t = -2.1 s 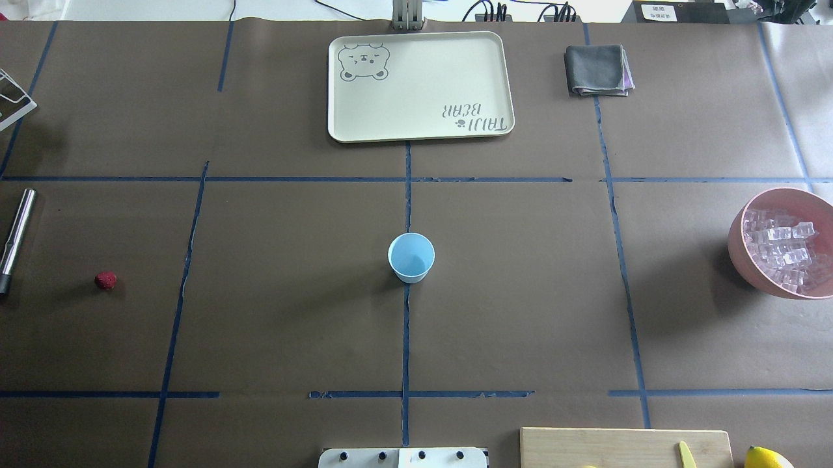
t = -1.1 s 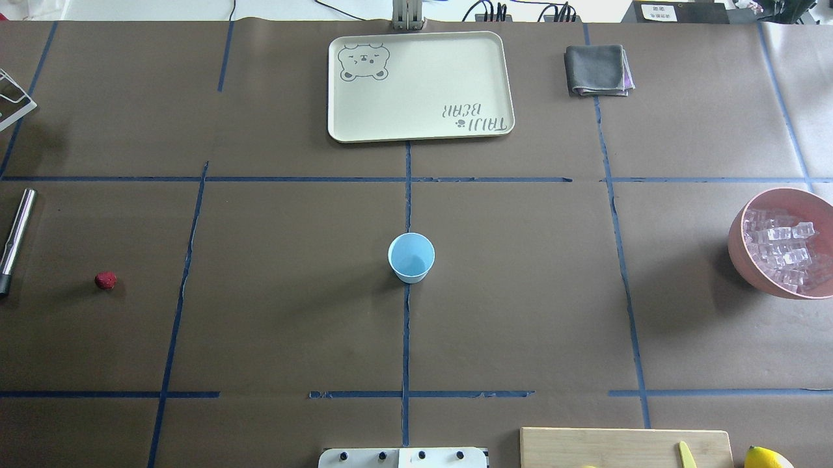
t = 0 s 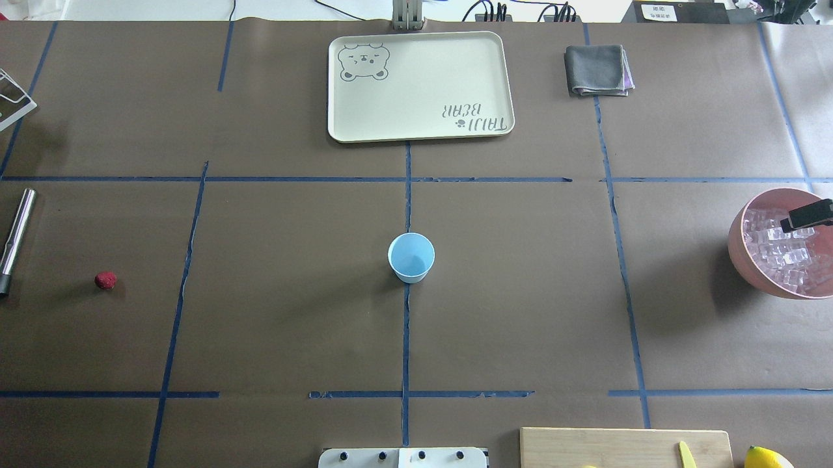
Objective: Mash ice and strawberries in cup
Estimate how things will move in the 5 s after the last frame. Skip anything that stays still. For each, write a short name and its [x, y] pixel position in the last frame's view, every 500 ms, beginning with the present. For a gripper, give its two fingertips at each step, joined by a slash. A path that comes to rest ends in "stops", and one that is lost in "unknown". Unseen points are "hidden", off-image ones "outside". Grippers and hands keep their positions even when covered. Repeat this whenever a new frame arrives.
clear ice cube: [795, 256] [795, 256] [795, 256] [795, 256] [793, 258] [794, 250] [767, 215] [711, 168] [601, 191] [491, 213] hidden
robot's right gripper: [771, 239]/[819, 234] [768, 264]/[813, 256] [772, 269]/[810, 257] [777, 270]/[812, 259] [784, 267]/[797, 263] [784, 259]/[796, 255] [773, 226]/[786, 223] [706, 175]/[719, 171] [594, 185]/[608, 180] [501, 208]/[515, 205] [416, 236]/[430, 234]

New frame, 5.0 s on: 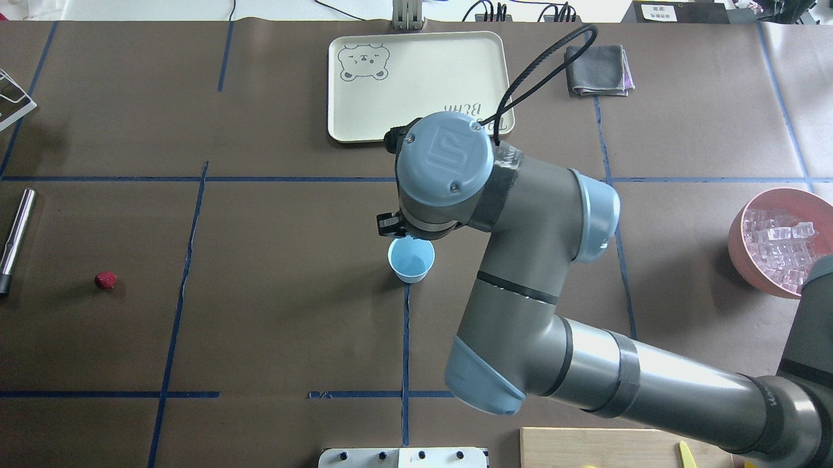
robot's right gripper: [418, 235]/[432, 233] [398, 254]/[412, 251] [401, 262]/[419, 259] [384, 262]/[437, 253] [433, 212]/[486, 204] [571, 181]/[621, 166] [700, 200]/[745, 180] [753, 235]/[794, 217] [759, 243]/[796, 229] [759, 244]/[790, 233] [757, 248]/[788, 236]

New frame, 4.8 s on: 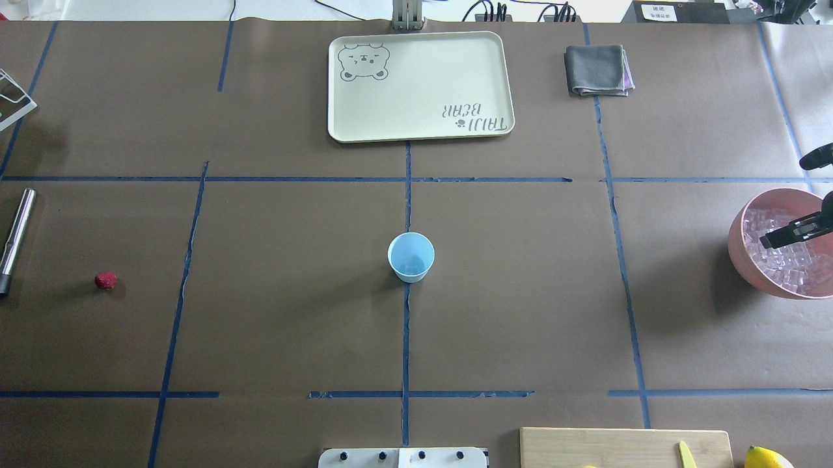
clear ice cube: [778, 234] [778, 234] [778, 234] [777, 236] [774, 239] [772, 228] [750, 199] [682, 177] [571, 191] [475, 203] hidden
robot's right gripper: [758, 247]/[789, 236] [755, 250]/[785, 238] [755, 249]/[784, 238] [756, 248]/[782, 238] [762, 247]/[776, 241] [763, 240]/[776, 235] [745, 203]/[760, 198] [659, 174]/[675, 170] [543, 189]/[560, 187] [439, 215]/[456, 215] [399, 244]/[416, 245]

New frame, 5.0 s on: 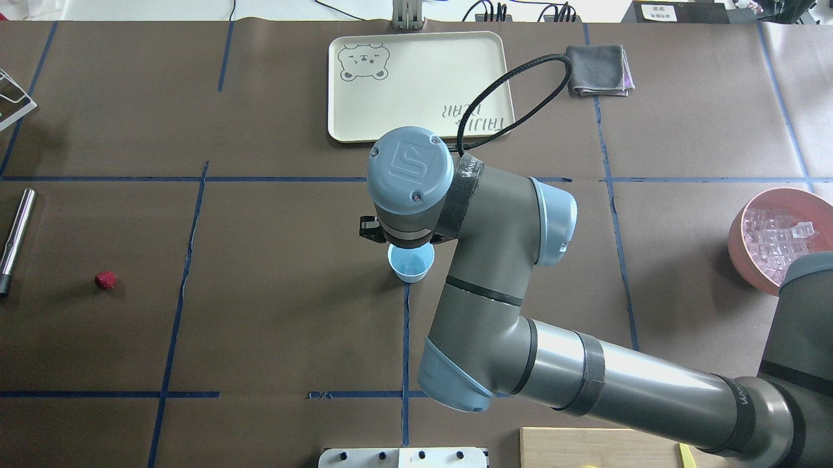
robot's right gripper: [399, 244]/[416, 245] [402, 247]/[420, 248] [390, 241]/[437, 242] [470, 201]/[524, 197] [627, 180]/[677, 165] [738, 212]/[781, 193] [770, 234]/[813, 215] [783, 241]/[823, 225] [781, 244]/[816, 230] [782, 246]/[810, 235] [786, 242]/[801, 236]

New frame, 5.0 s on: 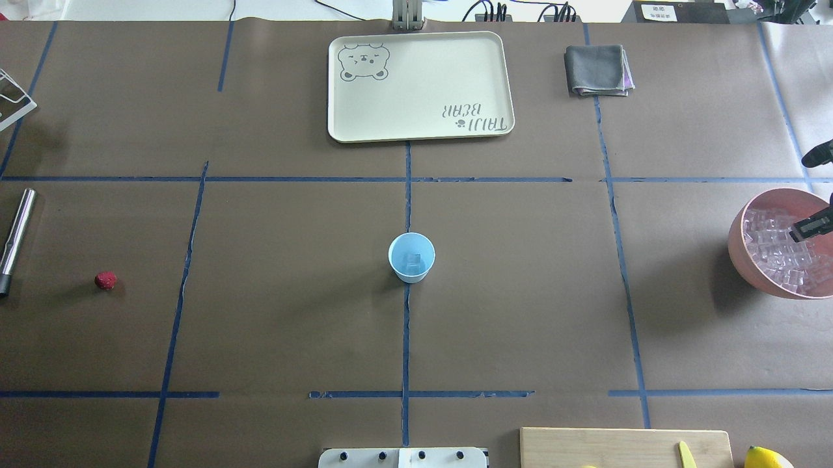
clear ice cube: [798, 234] [783, 217] [705, 188] hidden hidden hidden hidden hidden [415, 257] stops
robot's right gripper: [785, 243]/[801, 236] [781, 234]/[792, 229] [711, 187]/[723, 184] [580, 188]/[592, 187] [469, 212]/[482, 212] [411, 242]/[424, 242] [404, 254]/[418, 254] [388, 252]/[437, 253] [432, 213]/[483, 213] [564, 178]/[612, 167] [727, 182]/[770, 163]

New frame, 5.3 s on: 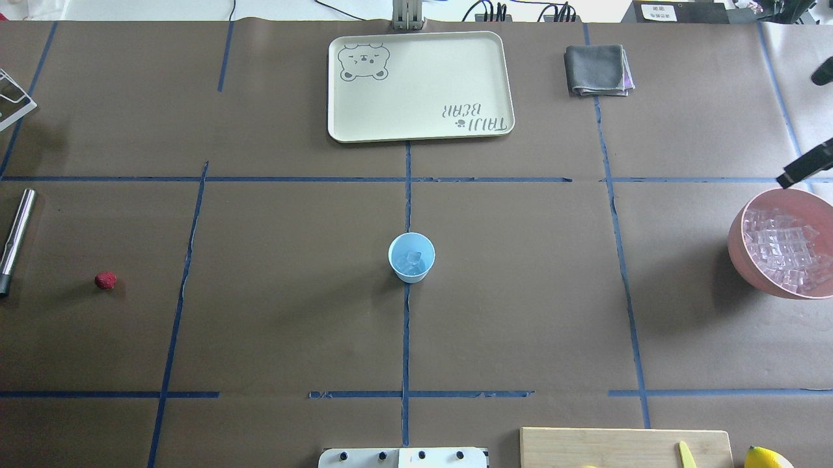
robot's left gripper: outside outside outside outside outside/[25, 195] [70, 239]/[113, 244] [84, 272]/[128, 276] [84, 278]/[128, 283] [85, 279]/[130, 284] [101, 283]/[123, 286] [114, 278]/[130, 280]
robot's right gripper: [810, 196]/outside outside outside stops

